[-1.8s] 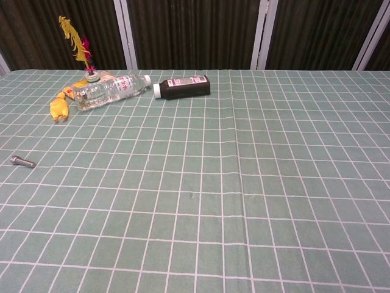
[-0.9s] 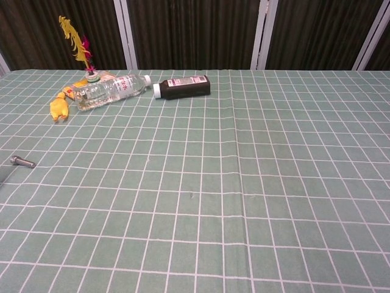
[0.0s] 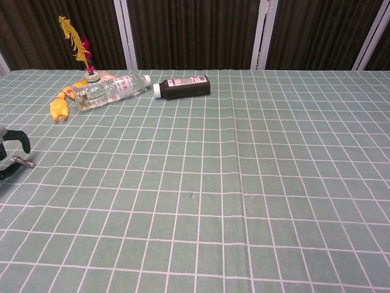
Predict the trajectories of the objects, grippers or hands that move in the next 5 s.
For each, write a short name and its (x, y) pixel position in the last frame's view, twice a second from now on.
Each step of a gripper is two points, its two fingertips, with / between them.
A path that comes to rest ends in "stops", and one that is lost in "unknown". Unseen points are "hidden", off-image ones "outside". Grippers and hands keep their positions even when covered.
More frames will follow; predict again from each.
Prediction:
silver metal bolt: (23, 162) (23, 162) (24, 162) (28, 162) (30, 159) (22, 159) (14, 159) (11, 158) stops
robot gripper: (27, 152)/(19, 164) (29, 159)/(24, 167) (32, 161)/(29, 167) (37, 162)/(34, 167) (37, 154)/(35, 162) (27, 154)/(25, 160) (17, 154)/(15, 158) (19, 147)/(10, 160) outside outside outside

